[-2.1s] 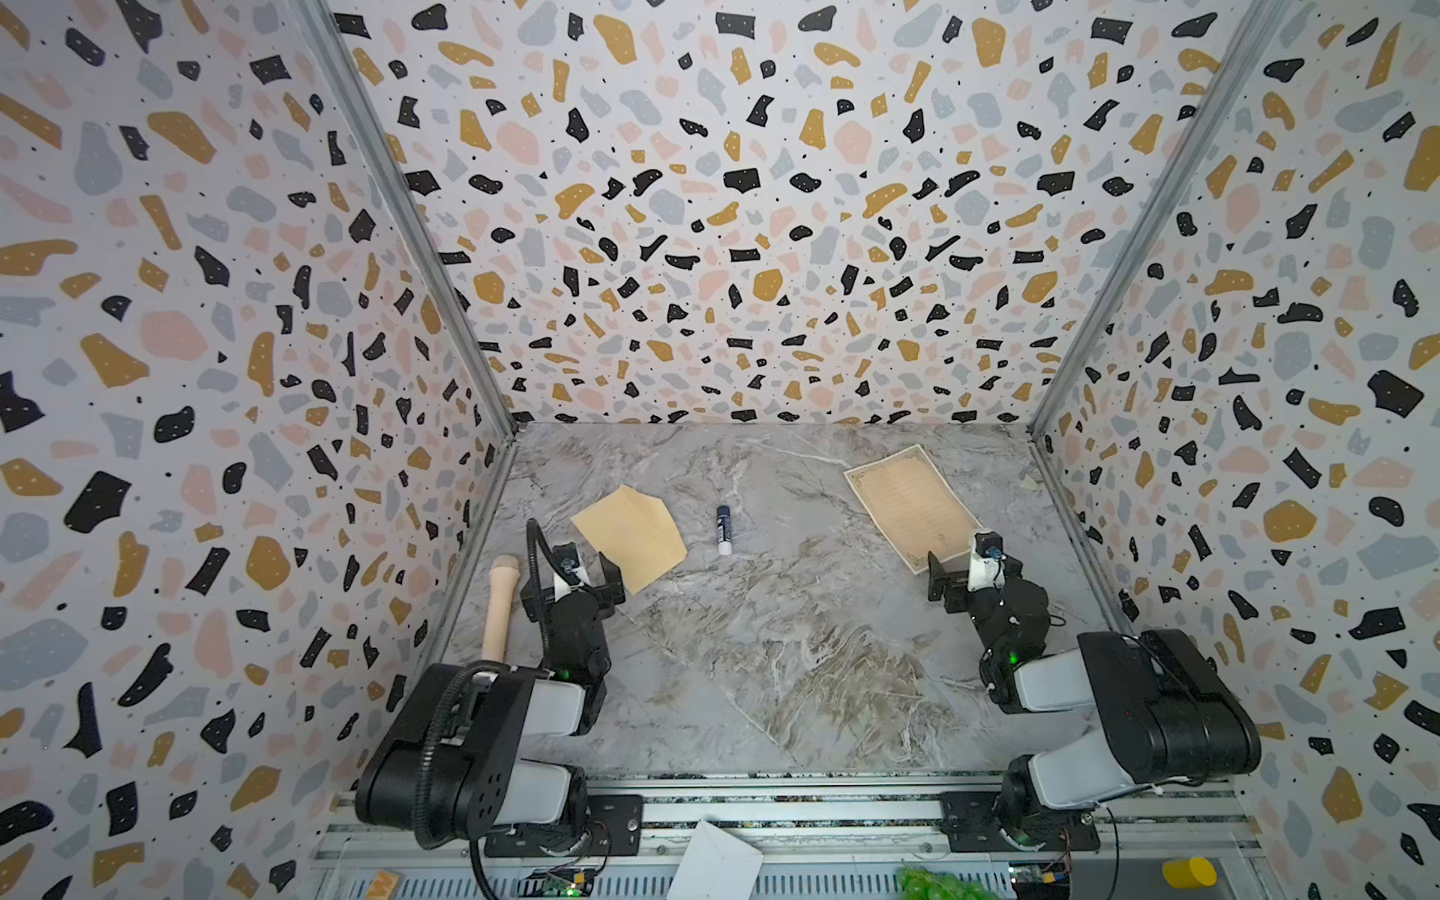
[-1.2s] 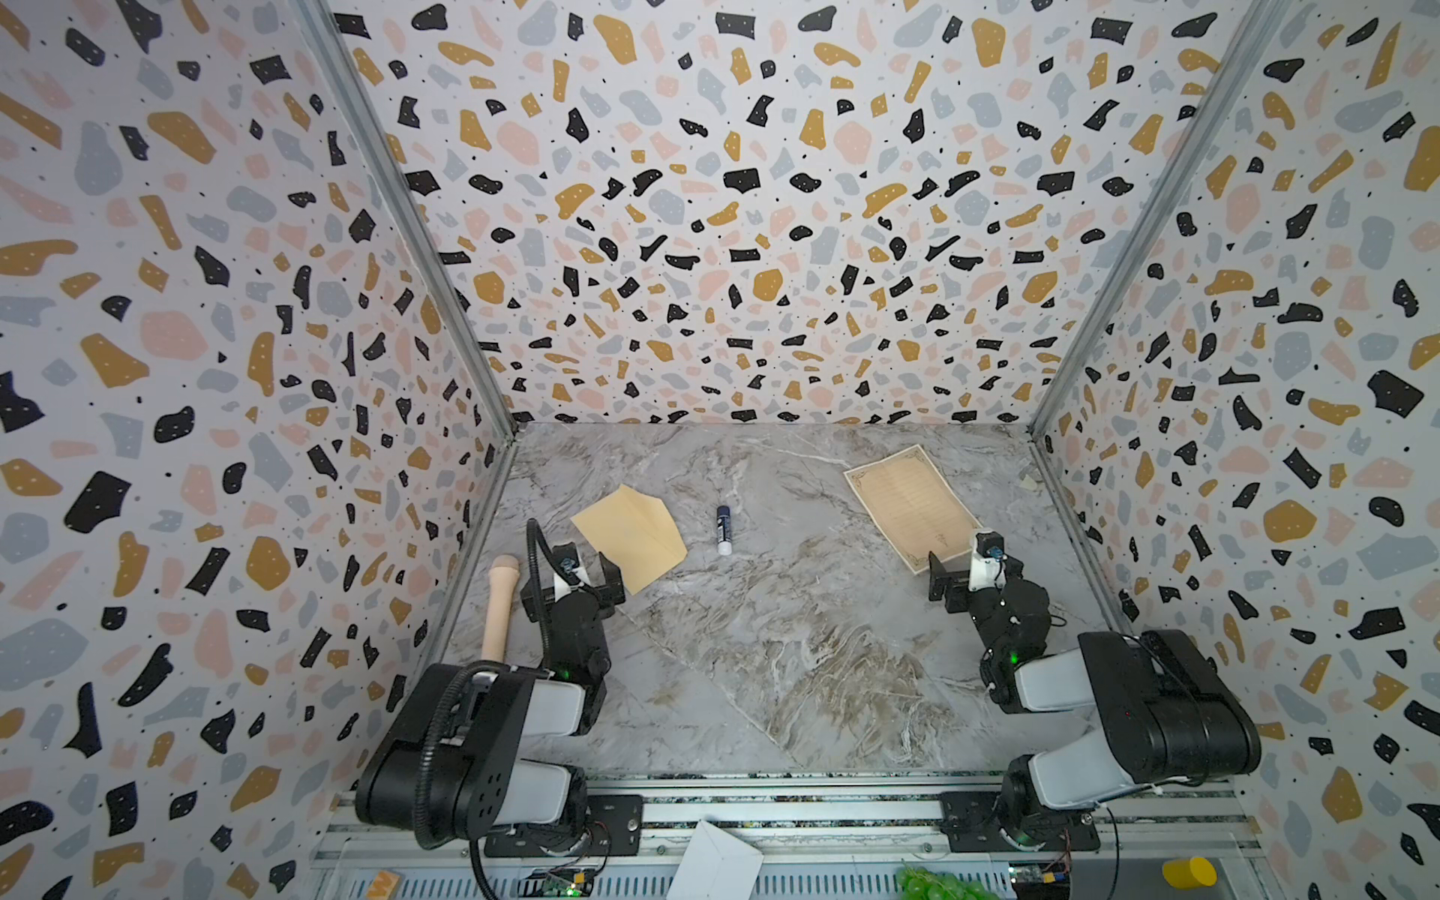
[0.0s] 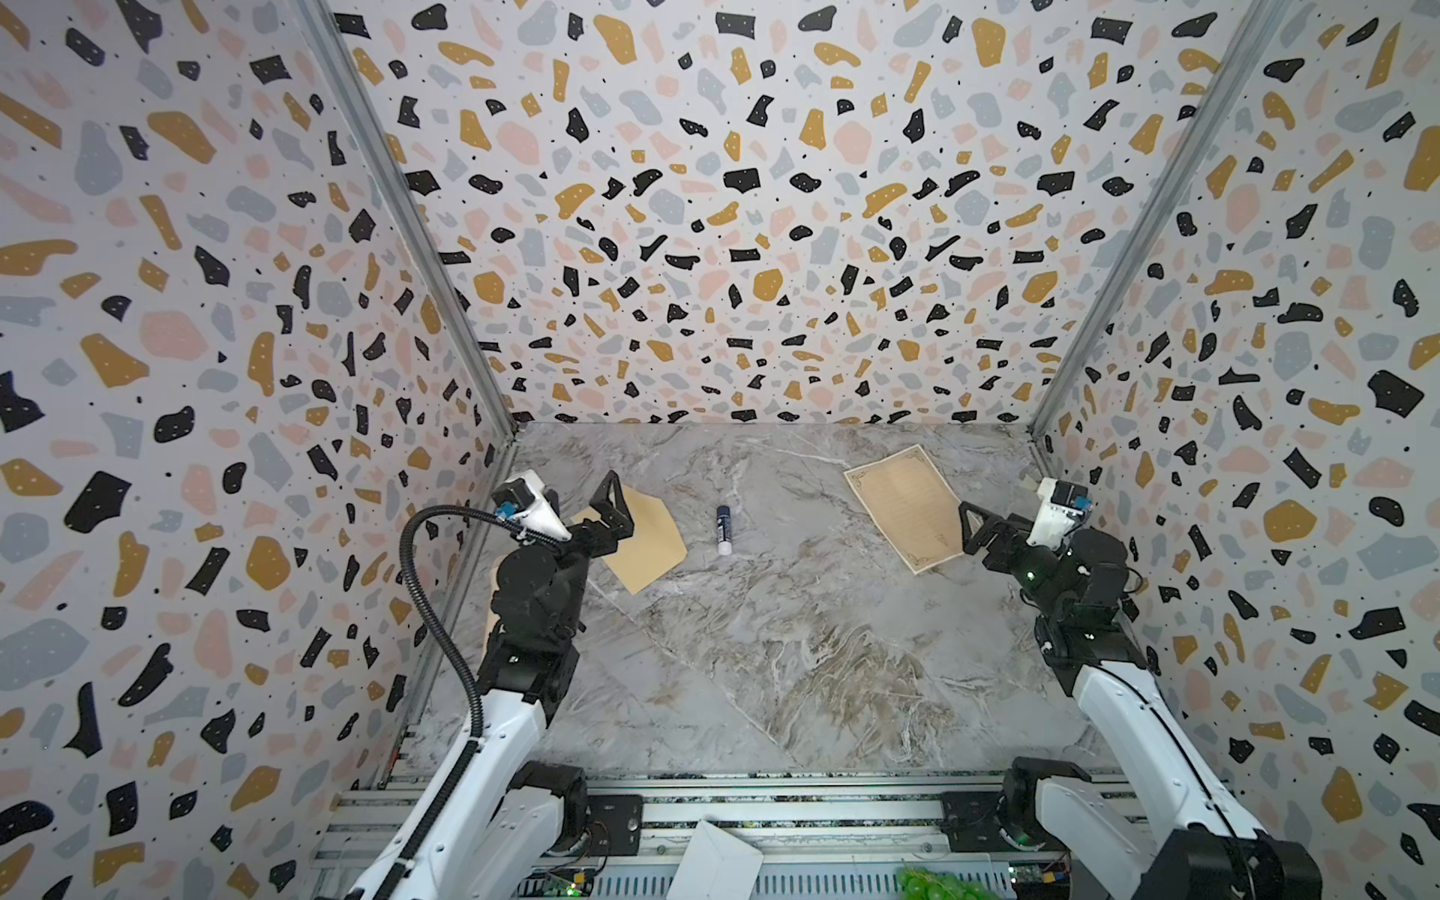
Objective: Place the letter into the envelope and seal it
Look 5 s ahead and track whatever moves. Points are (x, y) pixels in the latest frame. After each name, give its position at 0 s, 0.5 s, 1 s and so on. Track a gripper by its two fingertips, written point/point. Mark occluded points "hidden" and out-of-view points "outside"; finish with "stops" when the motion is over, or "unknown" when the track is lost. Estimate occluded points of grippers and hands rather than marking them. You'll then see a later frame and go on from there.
cream and tan letter sheet: (914, 506) (914, 506) (914, 506) (914, 506) (914, 506) (911, 503) (901, 490) (883, 466) (864, 442) (837, 459) (804, 513)
robot's left gripper: (552, 492)/(609, 475) (600, 518)/(652, 509) (636, 527)/(686, 526) (646, 522)/(697, 525) (650, 524)/(701, 527) (659, 527)/(710, 530) (667, 527)/(717, 531) (669, 522)/(719, 526) (673, 499)/(727, 516) (691, 487)/(746, 517) (729, 509)/(777, 551)
robot's right gripper: (965, 505)/(1009, 516) (932, 540)/(954, 568) (942, 537)/(956, 569) (946, 540)/(958, 572) (951, 528)/(959, 559) (953, 522)/(958, 550) (949, 532)/(950, 537) (953, 510)/(953, 510) (922, 423)/(922, 423) (883, 481)/(883, 481) (879, 505)/(879, 505)

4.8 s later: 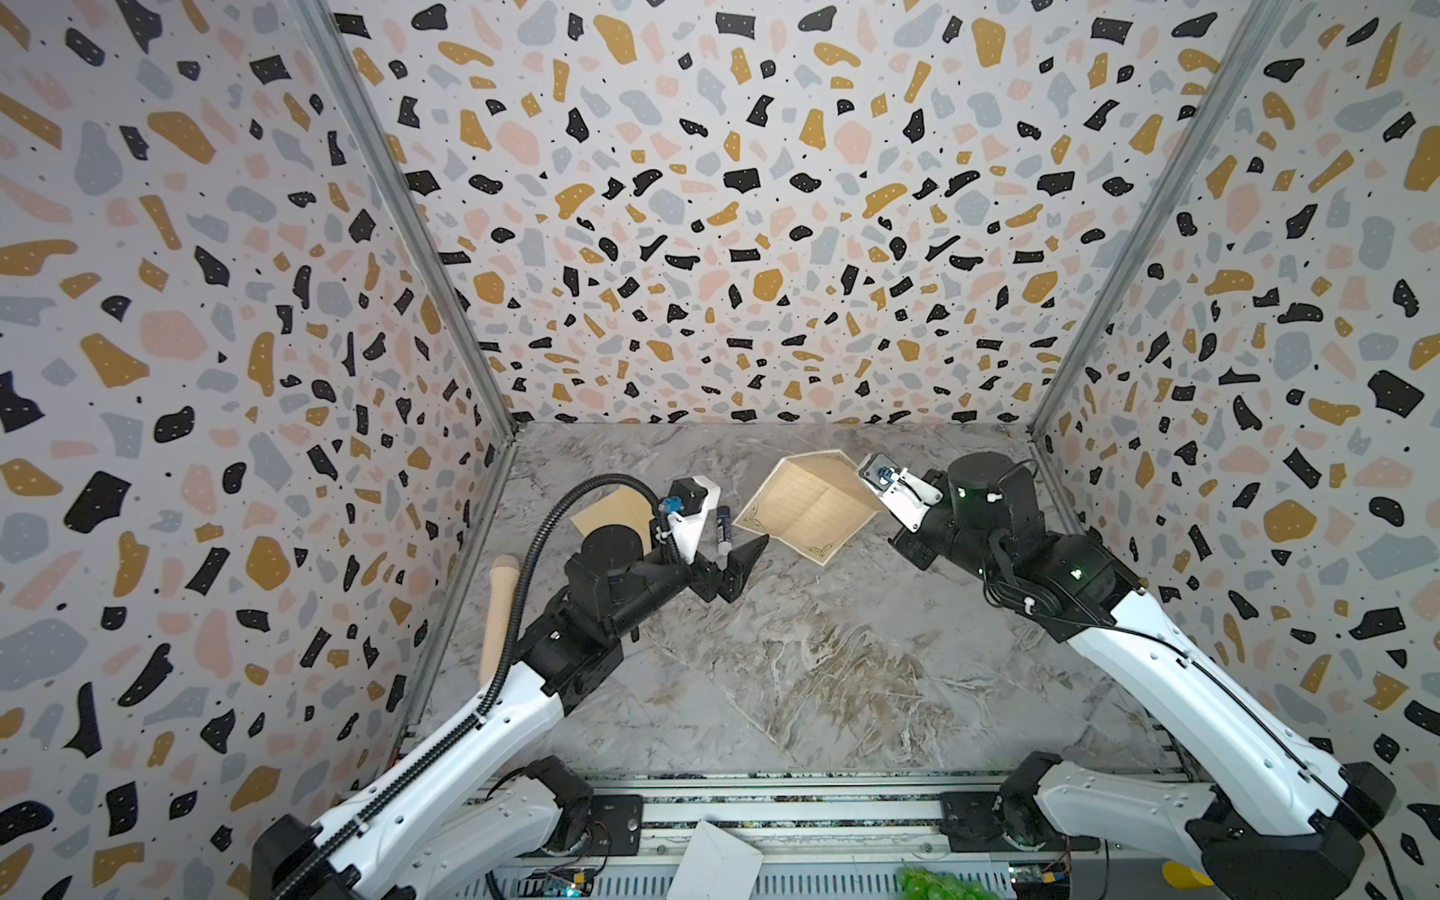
cream and tan letter sheet: (812, 506) (792, 522) (796, 541) (814, 528) (808, 530) (802, 550) (797, 574) (792, 598) (828, 616) (849, 630) (839, 635)
robot's left gripper: (714, 498)/(764, 537) (726, 509)/(775, 547) (743, 521)/(768, 543) (766, 540)/(766, 540) (757, 530)/(758, 530) (779, 569)/(780, 570) (785, 583)/(785, 583) (784, 584)/(784, 585) (763, 567)/(778, 605) (763, 575)/(778, 634) (783, 586)/(792, 619)
robot's right gripper: (883, 494)/(883, 494) (878, 516)/(878, 516) (877, 522)/(877, 522) (867, 535)/(874, 523) (869, 584)/(896, 527) (809, 584)/(822, 537) (801, 573)/(806, 548) (796, 573)/(798, 564) (808, 579)/(808, 579) (817, 591)/(817, 591) (808, 593)/(808, 593)

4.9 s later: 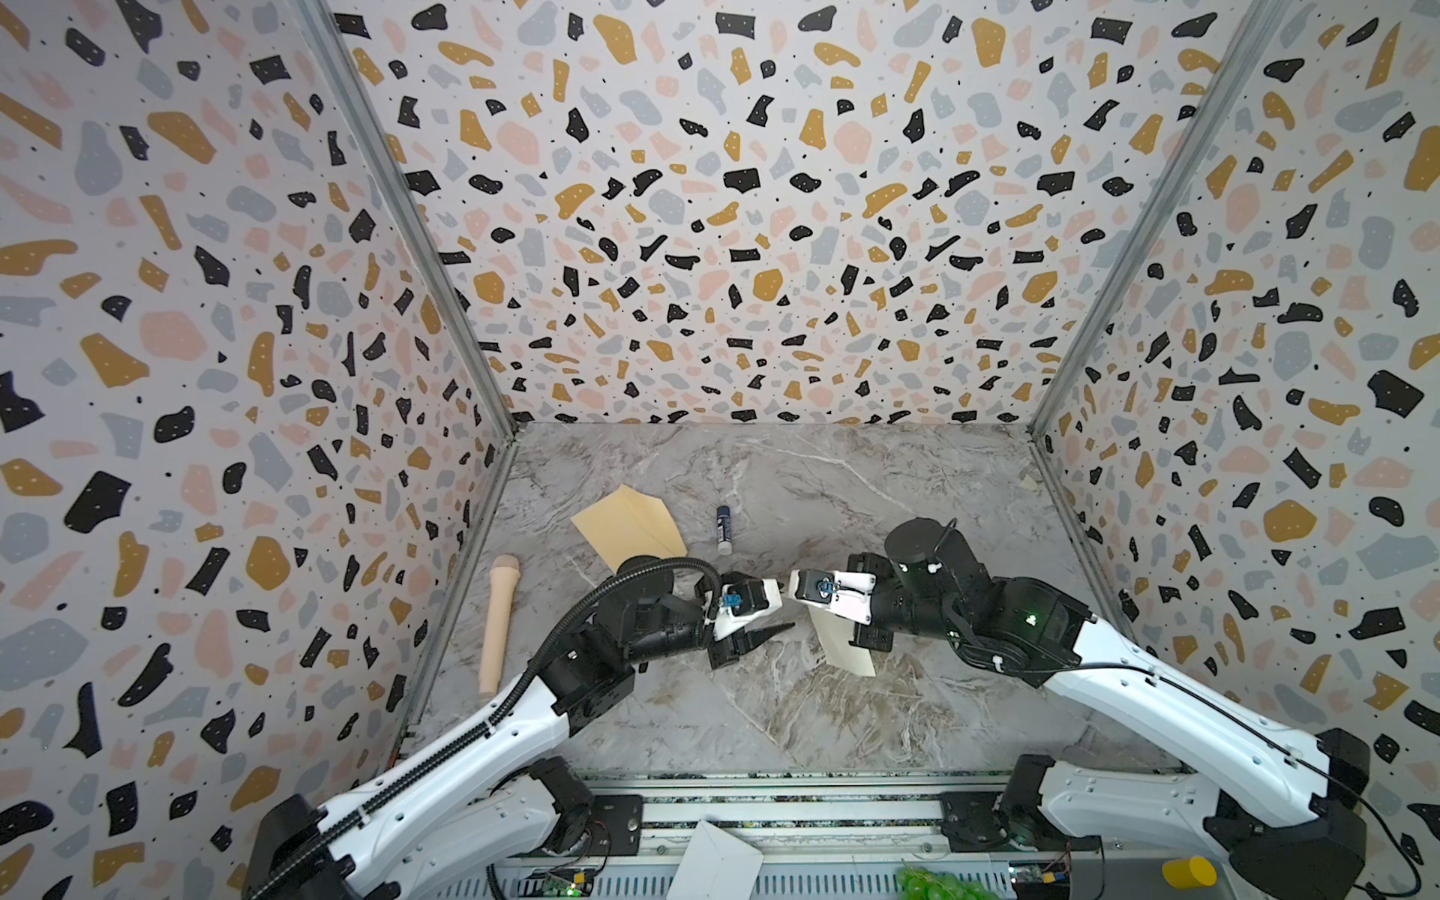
cream and tan letter sheet: (839, 634) (839, 636) (835, 611) (834, 587) (832, 582) (830, 576) (831, 577) (803, 625) (807, 625) (811, 625) (819, 614)
robot's left gripper: (782, 589)/(792, 625) (792, 588)/(795, 600) (792, 585)/(792, 586) (789, 578)/(790, 578) (787, 575)/(788, 576) (783, 571)/(784, 572) (762, 550)/(783, 590) (791, 571)/(804, 608) (806, 591)/(811, 617) (812, 610)/(812, 614) (810, 606)/(810, 607)
robot's right gripper: (809, 593)/(809, 593) (806, 599)/(806, 599) (811, 589)/(819, 568) (844, 570)/(852, 558) (845, 569)/(849, 562) (854, 569)/(854, 569) (870, 565)/(870, 565) (840, 601)/(840, 601) (827, 615)/(827, 614) (825, 617)/(825, 617) (854, 601)/(869, 572)

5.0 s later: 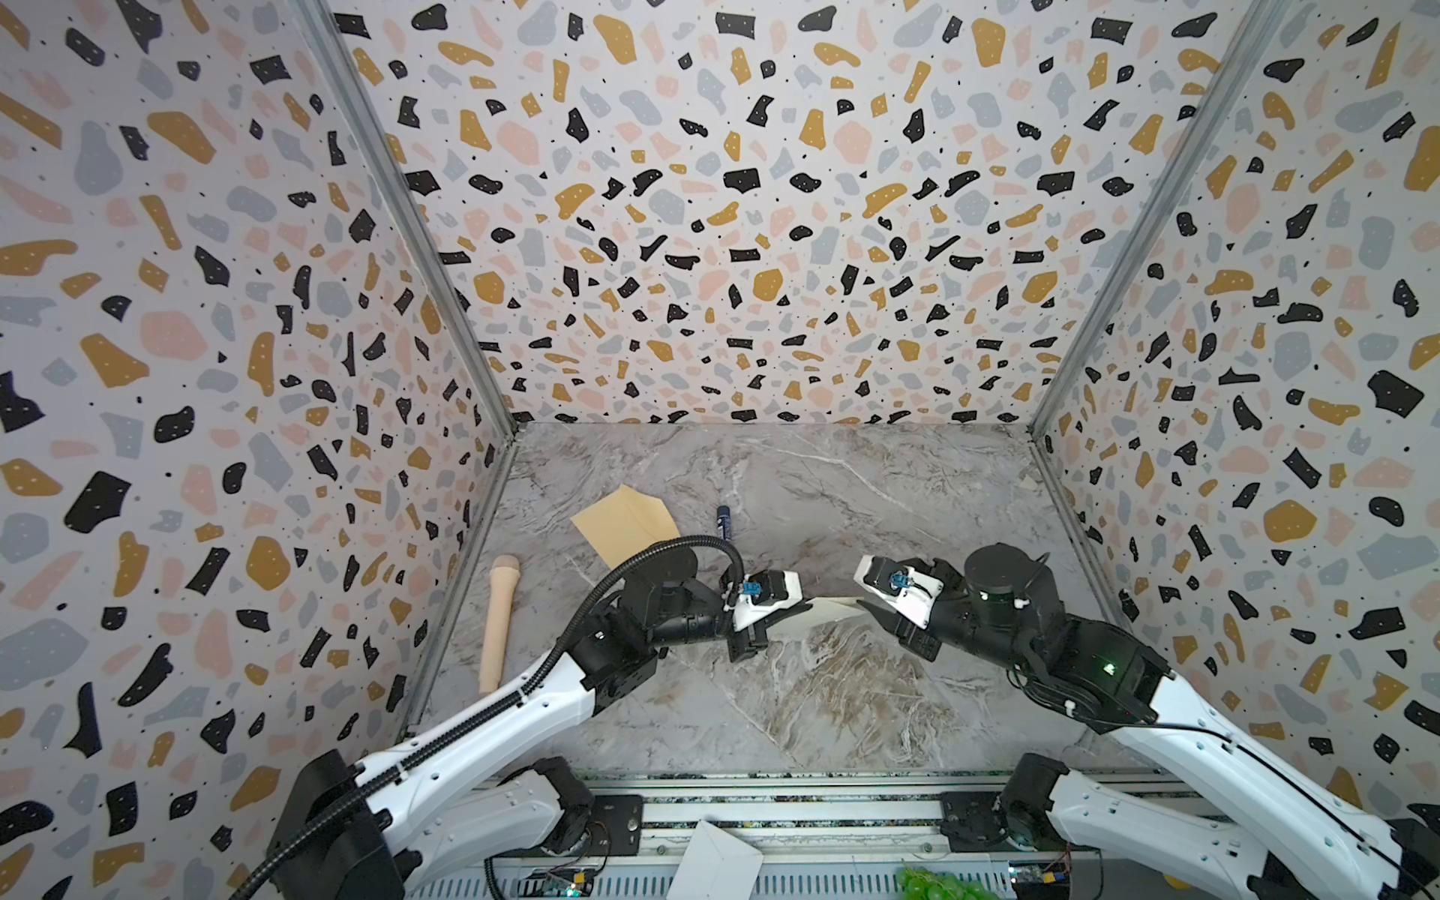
robot's right gripper: (854, 601)/(869, 572) (825, 614)/(836, 577) (815, 607)/(816, 599) (816, 606)/(816, 606) (827, 604)/(827, 604) (834, 603)/(834, 603) (839, 603)/(839, 603) (844, 602)/(844, 602) stops

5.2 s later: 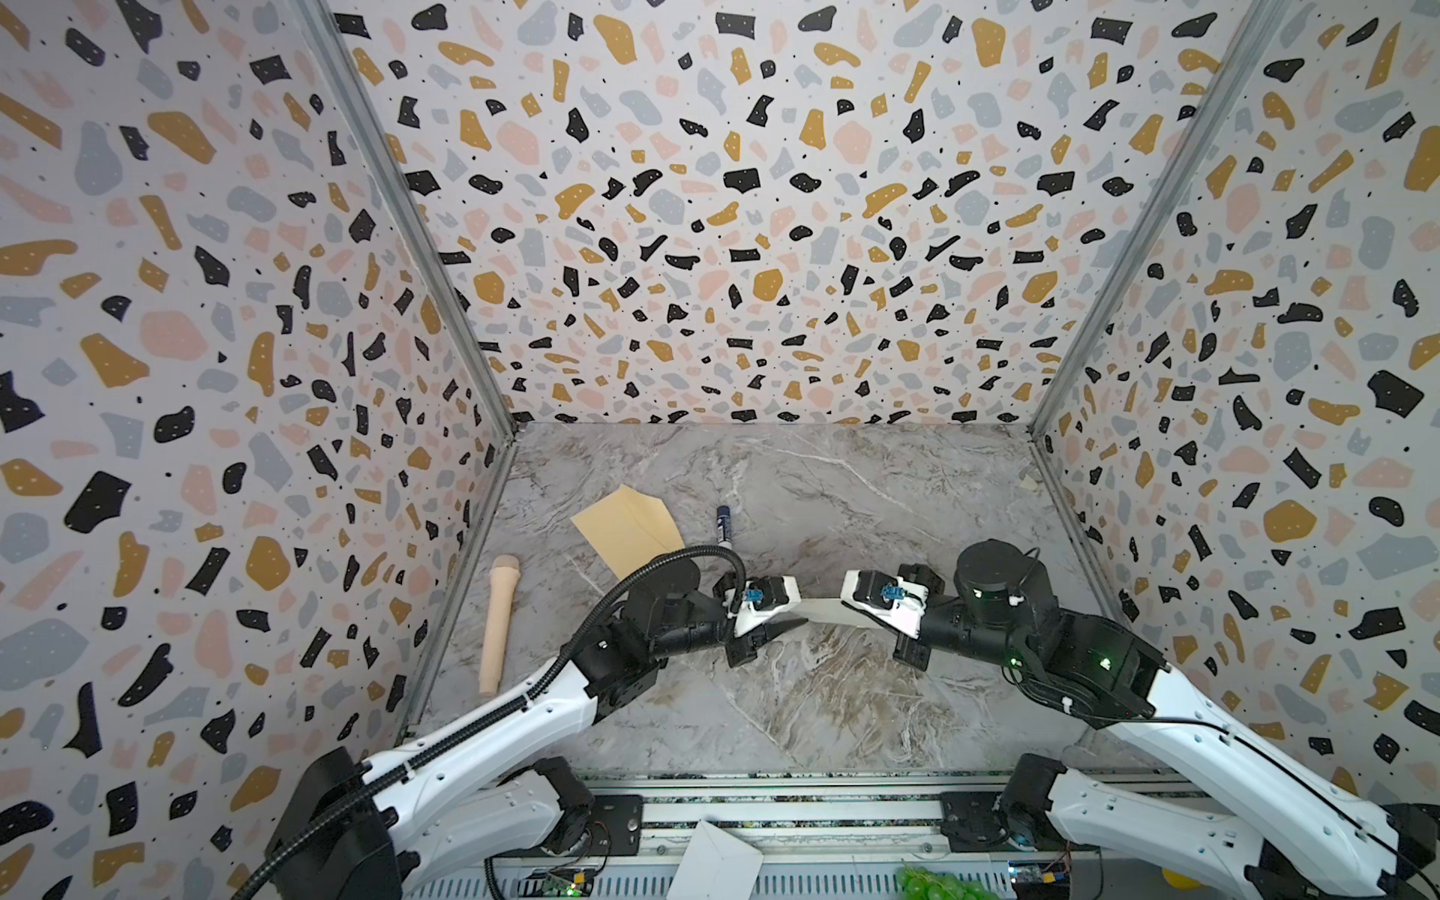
cream and tan letter sheet: (830, 612) (806, 610) (713, 495) (660, 492) (607, 489) (600, 490) (604, 493) (608, 495) (634, 497) (677, 491) (721, 508)
yellow-brown envelope: (630, 538) (630, 538) (630, 538) (630, 538) (630, 538) (629, 538) (629, 538) (628, 538) (648, 471) (730, 465) (804, 519)
robot's left gripper: (798, 596)/(805, 620) (800, 607)/(800, 608) (701, 510)/(701, 510) (595, 494)/(596, 494) (590, 504)/(590, 504) (590, 510)/(591, 509) (593, 511)/(594, 511) (601, 511)/(602, 511) (621, 502)/(622, 502) (657, 488)/(657, 488) (700, 506)/(701, 506)
robot's right gripper: (843, 600)/(843, 600) (819, 602)/(820, 597) (802, 546)/(832, 507) (717, 511)/(751, 487) (673, 512)/(704, 496) (660, 530)/(684, 519) (659, 534)/(669, 530) (660, 530)/(660, 530) (677, 463)/(677, 463) (773, 473)/(773, 473) (839, 537)/(839, 537)

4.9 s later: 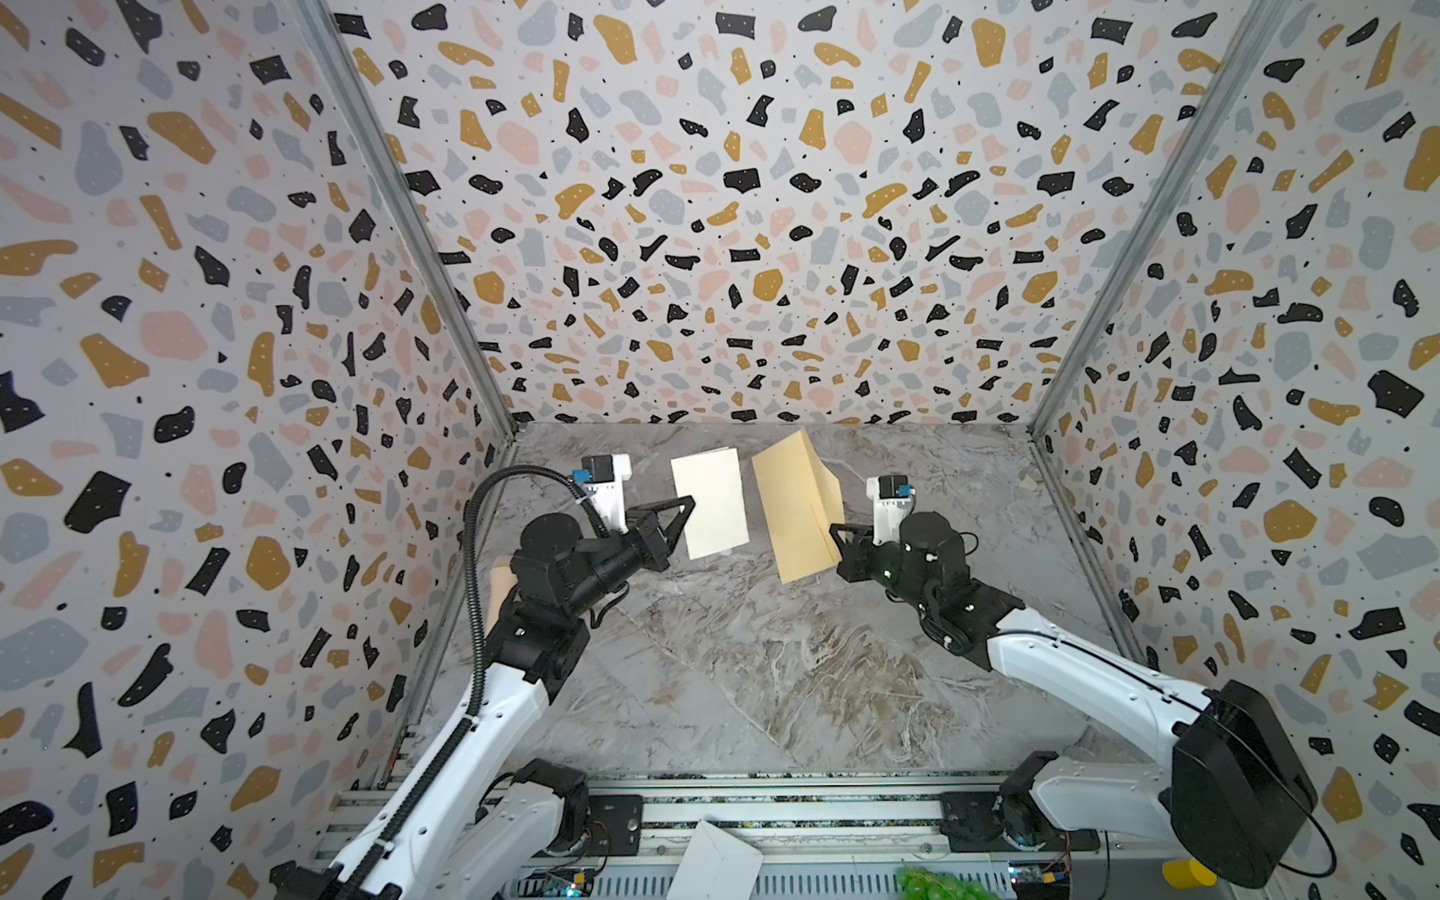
cream and tan letter sheet: (711, 502) (752, 530) (767, 534) (776, 532) (787, 526) (799, 524) (802, 527) (806, 535) (828, 540) (856, 545) (860, 571)
yellow-brown envelope: (799, 506) (822, 563) (825, 586) stops
robot's left gripper: (690, 500)/(690, 500) (735, 527)/(735, 527) (752, 532)/(752, 532) (757, 529)/(757, 529) (767, 524)/(768, 524) (776, 520)/(776, 520) (781, 524)/(781, 524) (781, 537)/(781, 537) (763, 550)/(788, 551) (751, 570)/(792, 576) (756, 601)/(797, 607)
robot's right gripper: (831, 523)/(831, 523) (853, 582)/(853, 582) (857, 601)/(861, 602) (858, 584)/(898, 597) (862, 557)/(885, 547) (844, 544)/(849, 540) (824, 533)/(823, 531) (821, 531)/(821, 531) (847, 524)/(847, 524) (866, 540)/(866, 540) (865, 564)/(865, 564)

